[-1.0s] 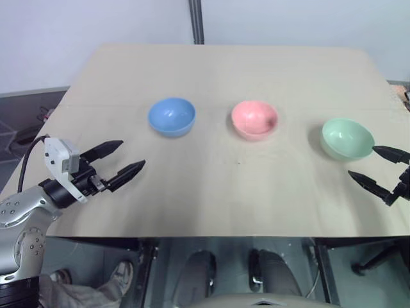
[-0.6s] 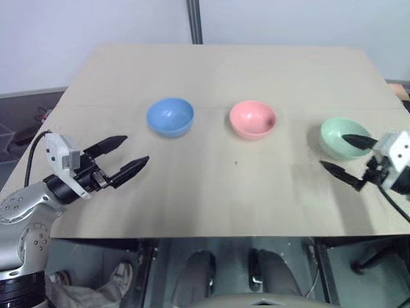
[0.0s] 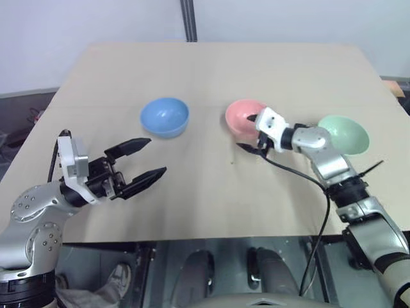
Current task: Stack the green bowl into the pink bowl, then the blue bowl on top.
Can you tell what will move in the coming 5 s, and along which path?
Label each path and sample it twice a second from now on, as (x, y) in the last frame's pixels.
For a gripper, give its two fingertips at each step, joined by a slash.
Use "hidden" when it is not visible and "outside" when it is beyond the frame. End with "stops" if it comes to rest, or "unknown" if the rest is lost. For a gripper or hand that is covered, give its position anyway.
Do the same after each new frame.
pink bowl: (248, 119) (253, 110) (234, 153) (236, 150) stops
green bowl: (343, 136) (339, 134) (337, 135) (337, 135) (339, 130) (317, 129) (278, 137) (240, 145) (237, 145) stops
blue bowl: (165, 117) (161, 118) (161, 118) (161, 118) (160, 118) (161, 118) (164, 117) (166, 117) (165, 114) (224, 121) (236, 138)
left gripper: (151, 140)/(167, 168) (147, 141)/(163, 169) (151, 134)/(167, 160) (154, 135)/(171, 160) (156, 136)/(172, 161) (158, 133)/(173, 156) (161, 126)/(174, 146) (164, 119)/(176, 135) (177, 130)/(181, 135) (229, 134)/(232, 145) (202, 123)/(211, 139)
right gripper: (247, 118)/(236, 143) (245, 126)/(238, 132) (231, 167)/(231, 179) (294, 127)/(277, 139) (319, 123)/(309, 131) (307, 126)/(298, 136) (281, 128)/(270, 145) (256, 130)/(242, 154) (271, 117)/(250, 144) (304, 109)/(277, 131) (307, 125)/(283, 147)

